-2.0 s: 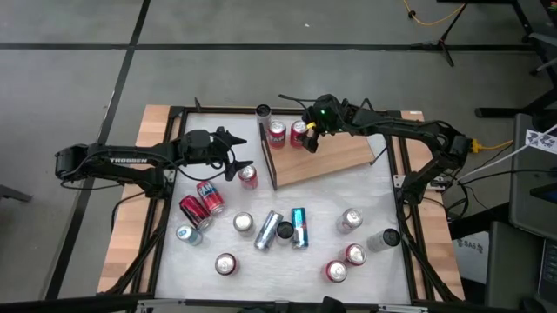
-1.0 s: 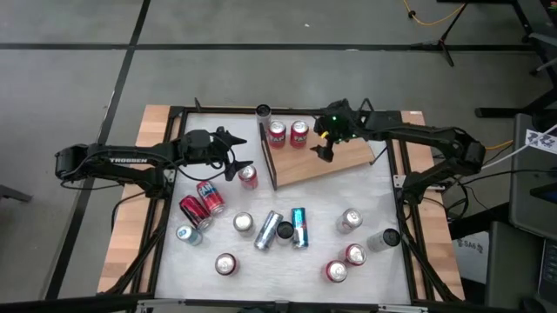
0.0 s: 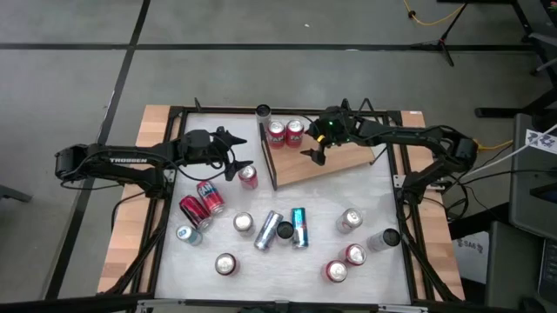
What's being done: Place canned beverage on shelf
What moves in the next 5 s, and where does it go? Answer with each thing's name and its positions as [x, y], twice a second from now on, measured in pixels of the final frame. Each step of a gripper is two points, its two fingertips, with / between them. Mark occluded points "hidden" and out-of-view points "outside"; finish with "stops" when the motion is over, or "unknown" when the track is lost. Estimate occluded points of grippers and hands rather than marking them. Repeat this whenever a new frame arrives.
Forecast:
robot's left gripper: [248, 142]/[253, 161] [251, 130]/[256, 150] [243, 90]/[257, 103] [254, 95]/[269, 104] [256, 101]/[271, 111] [255, 108]/[269, 118] [256, 106]/[271, 117] [254, 105]/[269, 114] [256, 104]/[271, 112] [256, 90]/[271, 98] [254, 96]/[269, 104]
robot's right gripper: [301, 151]/[305, 133] [307, 143]/[313, 124] stops

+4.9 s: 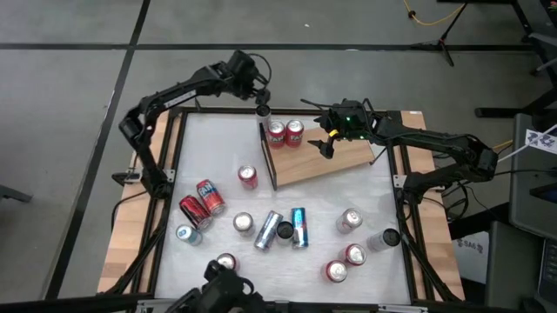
clear bottle with black cap: [264, 118] [264, 118] [264, 118] [264, 118] [264, 116] [269, 103] [283, 110] [295, 147] [293, 164] [289, 165] [285, 166]
robot's left gripper: [254, 93]/[269, 100] [256, 102]/[272, 110] [256, 106]/[272, 116] [257, 111]/[271, 120] [259, 112]/[268, 118] [262, 91]/[271, 98] [282, 90]/[288, 101] [293, 138]/[292, 152] [290, 156]/[289, 169] stops
robot's right gripper: [308, 140]/[314, 121] [308, 140]/[314, 121] [308, 140]/[314, 121] [308, 140]/[314, 121] [308, 140]/[314, 121] [310, 138]/[317, 118] [314, 133]/[322, 113] [319, 135]/[325, 115] stops

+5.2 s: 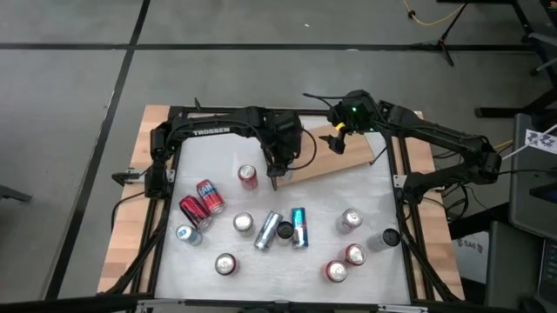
clear bottle with black cap: [285, 166] [285, 166] [285, 166] [285, 166] [285, 166] [285, 166] [285, 166] [285, 166] [285, 166] [290, 162] [305, 149]
robot's left gripper: [288, 154]/[287, 170] [292, 150]/[291, 166] [292, 142]/[291, 159] [269, 124]/[268, 143] [252, 133]/[253, 151] [252, 141]/[254, 158] [253, 142]/[255, 158] [253, 142]/[255, 159] [251, 149]/[254, 165] stops
robot's right gripper: [320, 137]/[326, 116] [320, 137]/[326, 116] [318, 140]/[323, 120] [307, 155]/[305, 132] [292, 168]/[289, 144] [285, 169]/[283, 146] [283, 172]/[281, 150] [284, 172]/[281, 150] [284, 172]/[281, 150] [284, 172]/[281, 151] [286, 168]/[285, 154]

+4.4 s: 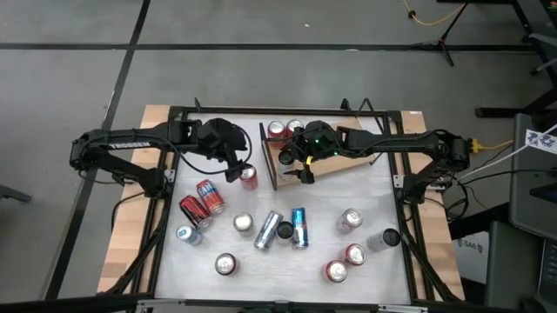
clear bottle with black cap: [285, 166] [301, 152] [317, 139] [334, 123] [346, 115] [350, 116] stops
robot's right gripper: [284, 172]/[281, 150] [283, 168]/[282, 154] [304, 152]/[303, 137] [339, 110]/[344, 96] [344, 109]/[350, 98] [346, 112]/[352, 102] [347, 115]/[353, 104] [348, 117]/[355, 104] [348, 116]/[356, 101] [352, 109]/[361, 93] [353, 110]/[363, 95]

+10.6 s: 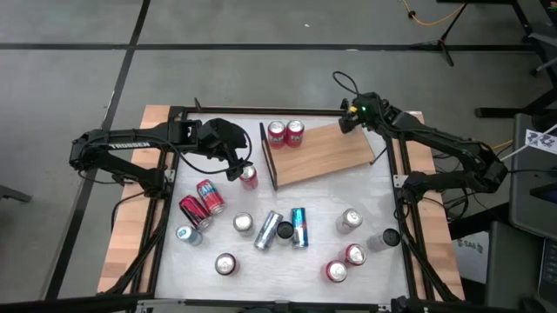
robot's right gripper: [346, 114]/[364, 107] [345, 112]/[364, 105] [351, 105]/[371, 98] [327, 138]/[335, 121] [318, 205]/[317, 181] [302, 236]/[300, 209] [291, 237]/[296, 212] [280, 237]/[289, 213] stops

